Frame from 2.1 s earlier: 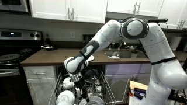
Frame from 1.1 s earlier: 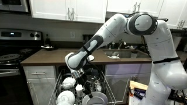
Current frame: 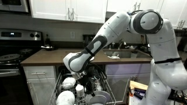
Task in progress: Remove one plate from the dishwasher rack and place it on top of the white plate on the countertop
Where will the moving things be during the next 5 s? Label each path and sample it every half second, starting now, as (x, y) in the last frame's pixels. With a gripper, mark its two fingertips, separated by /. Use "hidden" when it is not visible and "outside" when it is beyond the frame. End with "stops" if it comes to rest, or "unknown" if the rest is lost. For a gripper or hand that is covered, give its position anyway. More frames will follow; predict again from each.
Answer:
gray plate: (98, 98) (98, 98) (97, 97) (95, 95) (94, 90) (93, 86) (91, 83) (90, 80) (89, 79) (89, 78) (88, 74)
gripper: (94, 95)/(94, 95) (94, 94)/(94, 95) (94, 96)/(94, 97) (92, 92)/(91, 93) (91, 88)/(91, 89) (91, 85)/(91, 86) (89, 83)/(89, 84) (87, 82)/(87, 82) (87, 81)/(87, 81) (87, 81)/(87, 82) (86, 76)/(86, 77)

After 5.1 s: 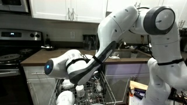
gripper: (85, 76)/(85, 76) (86, 72)/(86, 73) (87, 70)/(87, 71) (87, 67)/(87, 68) (88, 67)/(88, 68) (86, 67)/(86, 68) (86, 65)/(85, 66) (88, 66)/(88, 66) (90, 64)/(90, 65) stops

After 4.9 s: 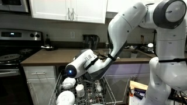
gripper: (91, 63)/(91, 64) (92, 62)/(92, 63) (90, 59)/(90, 59) (89, 58)/(88, 59) (89, 58)/(89, 59) (87, 58)/(87, 58) (87, 57)/(86, 58) (87, 58)/(87, 59) stops

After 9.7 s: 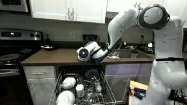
gripper: (86, 58)/(86, 59) (86, 58)/(86, 59) (86, 58)/(85, 61) (86, 58)/(86, 61) (87, 56)/(86, 61) (85, 56)/(84, 62) (83, 56)/(82, 64) (78, 58)/(77, 66) (76, 61)/(74, 70) (76, 62)/(74, 70) (73, 66)/(70, 74)

